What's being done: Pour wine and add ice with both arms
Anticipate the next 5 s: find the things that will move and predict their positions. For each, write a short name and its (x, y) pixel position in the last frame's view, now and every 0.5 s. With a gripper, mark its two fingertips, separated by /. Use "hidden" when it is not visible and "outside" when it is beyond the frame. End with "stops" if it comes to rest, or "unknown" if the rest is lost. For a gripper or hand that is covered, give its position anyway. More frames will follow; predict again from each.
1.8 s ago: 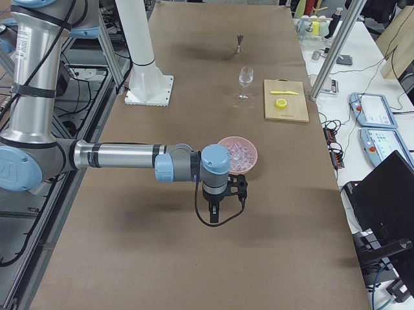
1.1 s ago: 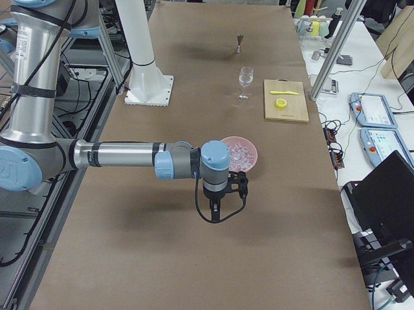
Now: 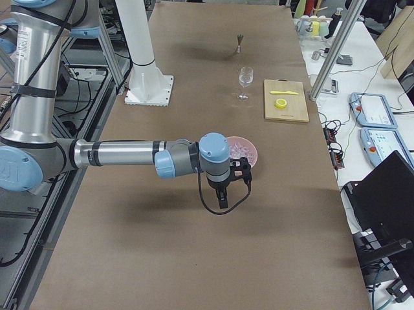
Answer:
robot's left gripper: outside outside outside outside (250, 2)/(247, 8) (248, 16)/(247, 23) (244, 22)/(245, 30) (240, 24)/(243, 32) (239, 26)/(244, 32) (238, 30)/(243, 37) (238, 34)/(242, 41)
robot's right gripper: (220, 183)/(224, 205) (221, 186)/(225, 207) (225, 182)/(230, 203) (229, 179)/(233, 201) (233, 176)/(237, 197) (233, 176)/(237, 197) (233, 177)/(236, 198) stops

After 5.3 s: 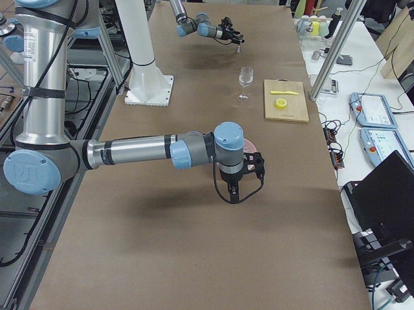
robot's left gripper: (238, 35)/(242, 42) (237, 37)/(241, 44) (237, 40)/(242, 47) (238, 43)/(242, 50) stops

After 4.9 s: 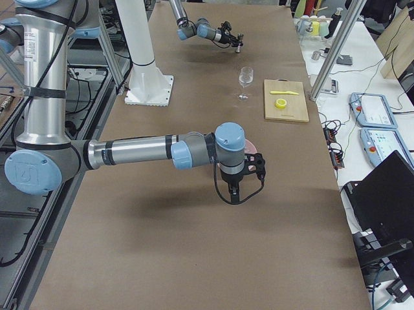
steel jigger: (239, 43) (239, 41) (235, 44) (228, 47) (223, 50) (224, 52) (225, 54) (230, 55) (235, 57) (237, 59) (238, 61)
robot's left gripper: (240, 44)/(241, 46) (240, 43)/(240, 45) (236, 47)/(236, 49) (229, 51)/(227, 53) (222, 55)/(219, 56) (220, 58)/(217, 59) (225, 62)/(222, 63) (231, 64)/(228, 65) (235, 64)/(232, 65) (237, 66)/(234, 67) (237, 67)/(235, 69)

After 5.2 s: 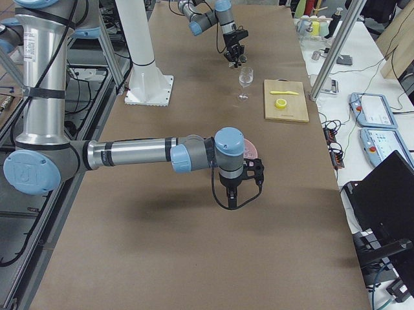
steel jigger: (239, 61) (240, 62) (241, 63) (241, 63) (242, 63) (242, 62) (243, 60) (244, 59) (245, 59) (246, 57) (248, 56)
robot's left gripper: (238, 68)/(235, 70) (238, 68)/(235, 70) (239, 69)/(236, 71) (240, 69)/(237, 71) (240, 69)/(237, 70) (241, 67)/(238, 69) (242, 66)/(239, 67) (242, 64)/(239, 66) (244, 63)/(240, 65) (245, 62)/(241, 64) (247, 61)/(243, 63)

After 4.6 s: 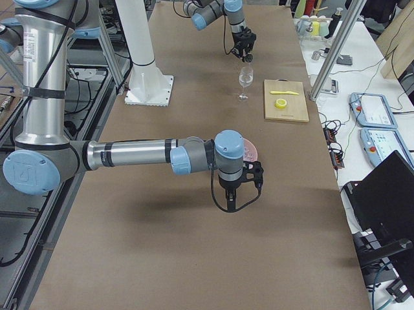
steel jigger: (246, 57) (248, 56) (250, 56) (249, 56) (248, 57) (248, 57) (247, 57) (248, 56) (252, 49) (255, 41) (257, 32)
robot's left gripper: (245, 62)/(242, 63) (248, 61)/(244, 63) (250, 59)/(246, 61) (250, 60)/(246, 62) (249, 59)/(245, 61) (250, 58)/(246, 60) (249, 57)/(246, 59) (249, 57)/(245, 59) (250, 58)/(246, 60) (256, 47)/(252, 49) (256, 32)/(253, 34)

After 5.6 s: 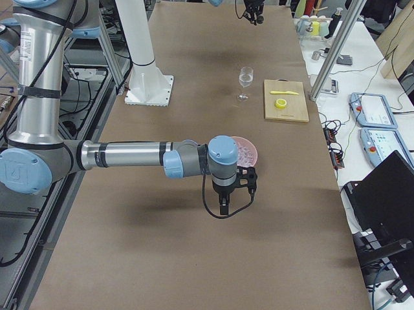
steel jigger: (258, 21) (255, 19) (252, 17) (250, 22) (249, 24) (249, 28) (248, 34) (248, 40) (247, 41) stops
robot's left gripper: (256, 25)/(253, 27) (254, 24)/(252, 26) (251, 22)/(251, 24) (249, 26)/(250, 27) (248, 25)/(249, 27) (249, 31)/(250, 33) (248, 39)/(249, 41) (247, 42)/(247, 44) (246, 42)/(247, 44) (245, 41)/(247, 46) (243, 40)/(246, 47)

